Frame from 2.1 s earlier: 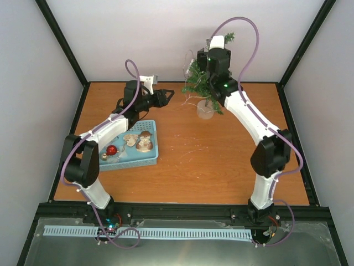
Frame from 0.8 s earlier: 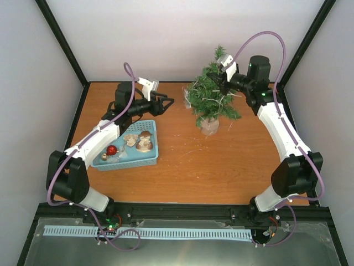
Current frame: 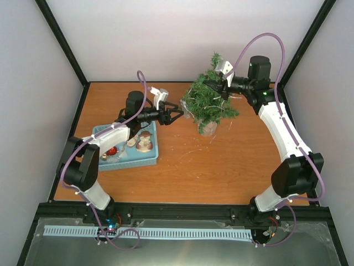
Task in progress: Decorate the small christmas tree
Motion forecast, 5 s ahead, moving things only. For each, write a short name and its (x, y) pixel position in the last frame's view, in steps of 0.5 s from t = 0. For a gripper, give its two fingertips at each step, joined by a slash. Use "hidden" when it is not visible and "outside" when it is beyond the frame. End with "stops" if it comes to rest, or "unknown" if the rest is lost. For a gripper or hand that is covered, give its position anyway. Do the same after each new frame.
string lights with clear battery box: (204, 104) (204, 104) (204, 102) (203, 99) (202, 97) (202, 95) (202, 92) (203, 92) (204, 93) (204, 95) (205, 96)
robot's left gripper: (179, 107)/(184, 113) (183, 104)/(187, 110) (183, 104)/(186, 107) (179, 101)/(183, 104) (174, 99)/(179, 102) (169, 95)/(175, 98) (172, 85)/(177, 88) (178, 82)/(183, 86) (183, 88)/(187, 92) (186, 92)/(189, 96) (183, 94)/(186, 98)
robot's right gripper: (203, 82)/(204, 79) (203, 82)/(205, 77) (203, 83)/(207, 73) (204, 82)/(213, 65) (207, 84)/(221, 63) (214, 89)/(232, 68) (218, 88)/(238, 65) stops

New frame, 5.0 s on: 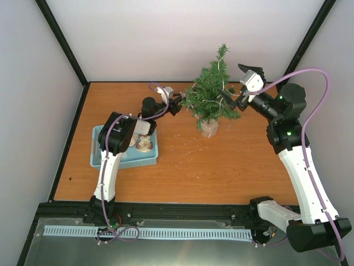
robot's left gripper: (183, 94)/(187, 98) (183, 97)/(188, 102) (181, 97)/(187, 103) (177, 93)/(185, 99) (174, 97)/(184, 102) (172, 100)/(183, 105) (176, 92)/(181, 95) (176, 92)/(182, 96) (174, 95)/(180, 101) (175, 92)/(179, 98) (163, 83)/(173, 90)
robot's right gripper: (218, 89)/(238, 66) (218, 89)/(238, 65) (219, 89)/(240, 65) (220, 90)/(241, 65) (221, 91)/(243, 66) (221, 91)/(243, 67) (221, 91)/(243, 67) (221, 92)/(243, 67) (221, 93)/(242, 69) (221, 95)/(243, 71) (226, 88)/(250, 72)

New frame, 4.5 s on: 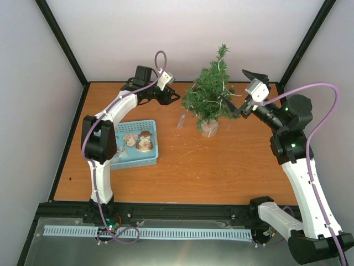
red ball ornament: (112, 150) (112, 150) (112, 150) (112, 150) (112, 150) hidden hidden hidden (136, 116) (145, 121) (150, 125)
robot's left gripper: (175, 92)/(179, 98) (163, 82)/(173, 89) (128, 97)/(149, 101) (109, 133)/(124, 127) (103, 149)/(116, 140) (106, 154)/(116, 145) (106, 154)/(114, 148) (107, 140)/(114, 133) (126, 121)/(132, 116) (145, 126)/(149, 125) (149, 130)/(152, 130)
robot's right gripper: (221, 95)/(243, 71) (226, 87)/(250, 72) (242, 98)/(264, 102) (229, 119)/(246, 121) (231, 115)/(248, 117) (232, 115)/(249, 116) (232, 114)/(249, 116) (232, 110)/(249, 110) (209, 104)/(224, 97) (165, 138)/(169, 125) (160, 139)/(162, 132)

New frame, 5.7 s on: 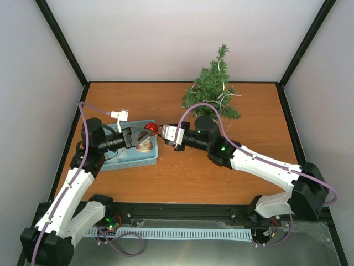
red ball ornament: (152, 129) (150, 127) (150, 126) (152, 125) (152, 126) (151, 124) (152, 120) (166, 111) (171, 107) (176, 103) (185, 106)
robot's left gripper: (149, 132)/(152, 131) (148, 131)/(151, 131) (147, 127)/(150, 124) (150, 129)/(152, 126) (150, 130)/(152, 128) (150, 130)/(152, 127) (149, 126)/(151, 120) (165, 116)/(166, 109) (175, 110)/(176, 102) (175, 110)/(176, 100) (174, 114)/(176, 101)
robot's right gripper: (159, 134)/(161, 126) (162, 128)/(162, 128) (167, 129)/(169, 123) (161, 136)/(163, 125) (157, 132)/(159, 123) (158, 128)/(158, 128) (166, 122)/(167, 122) (175, 115)/(175, 115) (191, 105)/(191, 104) (192, 95)/(192, 94) (191, 94)/(191, 93)

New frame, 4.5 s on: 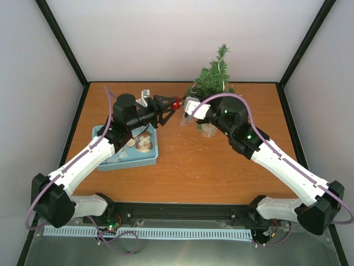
red ball ornament: (176, 103) (185, 107) (194, 111) (193, 109) (191, 108) (188, 108) (188, 106) (192, 103) (195, 95) (200, 87) (202, 85)
robot's left gripper: (175, 110)/(176, 100) (174, 114)/(176, 101) (175, 109)/(181, 113) (183, 103)/(189, 117) (188, 105)/(191, 120) (192, 104)/(193, 114) (192, 103)/(194, 113) (195, 103)/(198, 111) (199, 93)/(202, 101) (201, 87)/(206, 95) (207, 74)/(212, 81)
robot's right gripper: (191, 95)/(192, 94) (191, 94)/(191, 93) (194, 84)/(194, 84) (196, 86)/(197, 85) (197, 88)/(197, 87) (196, 88)/(196, 88) (198, 92)/(198, 92) (201, 94)/(201, 93) (207, 86)/(208, 86) (214, 78)/(214, 77) (217, 68)/(218, 67)

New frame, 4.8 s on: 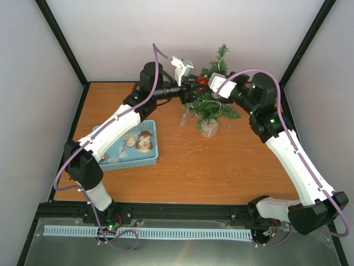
red ball ornament: (203, 83) (201, 89) (199, 96) (197, 100) (196, 100) (196, 101) (197, 102) (199, 99) (206, 80) (209, 69) (201, 84)
robot's left gripper: (204, 81)/(209, 88) (208, 75)/(213, 82) (202, 95)/(205, 101) (200, 100)/(201, 107) (200, 99)/(201, 105) (200, 99)/(201, 106) (199, 101)/(201, 107) (202, 96)/(205, 102) (212, 62)/(216, 69) (210, 68)/(215, 75) (199, 82)/(204, 89)
robot's right gripper: (215, 74)/(216, 73) (216, 75)/(218, 71) (218, 95)/(230, 84) (219, 96)/(225, 91) (212, 97)/(216, 92) (210, 95)/(211, 94) (211, 94)/(211, 94) (211, 87)/(212, 86) (216, 63)/(217, 62) (218, 64)/(219, 64) (209, 81)/(209, 81)

